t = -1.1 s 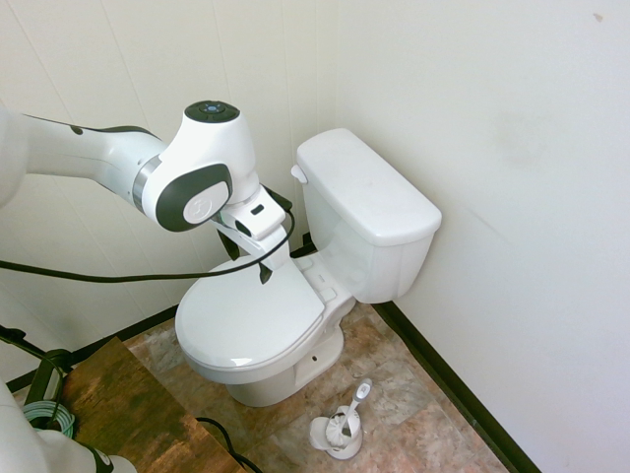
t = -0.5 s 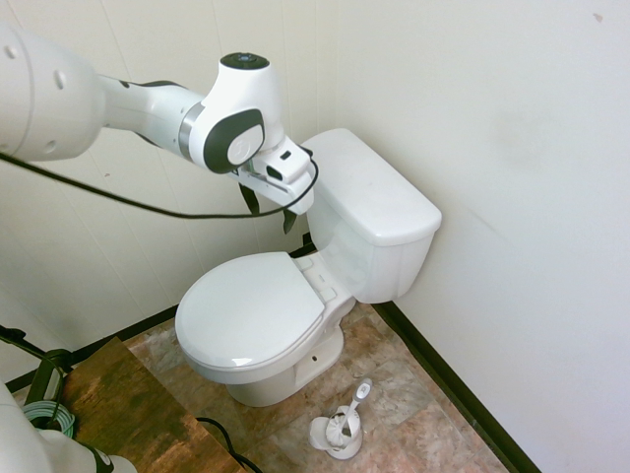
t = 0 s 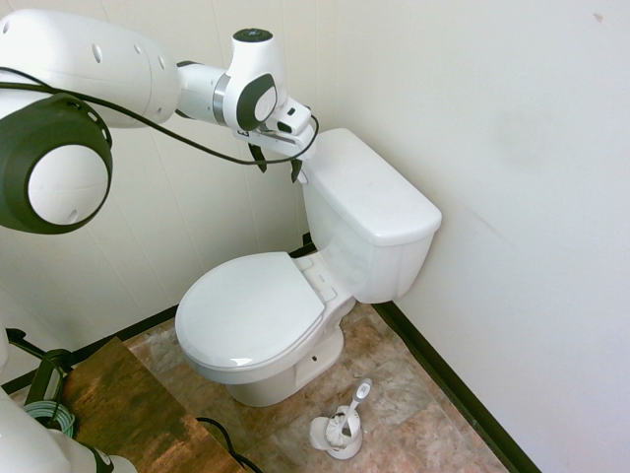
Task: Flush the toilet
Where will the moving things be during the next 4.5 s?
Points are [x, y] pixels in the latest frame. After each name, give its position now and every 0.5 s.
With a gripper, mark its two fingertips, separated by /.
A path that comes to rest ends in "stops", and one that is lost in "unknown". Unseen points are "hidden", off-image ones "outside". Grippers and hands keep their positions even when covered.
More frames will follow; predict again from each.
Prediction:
robot gripper: [264, 172]/[293, 182] [265, 166]/[294, 175] [276, 161]/[295, 166] [290, 162]/[296, 164] [294, 164]/[296, 165] [293, 171]/[295, 172] [293, 176]/[295, 177] [292, 179]/[294, 180] [293, 172]/[295, 173] [301, 157]/[303, 158]

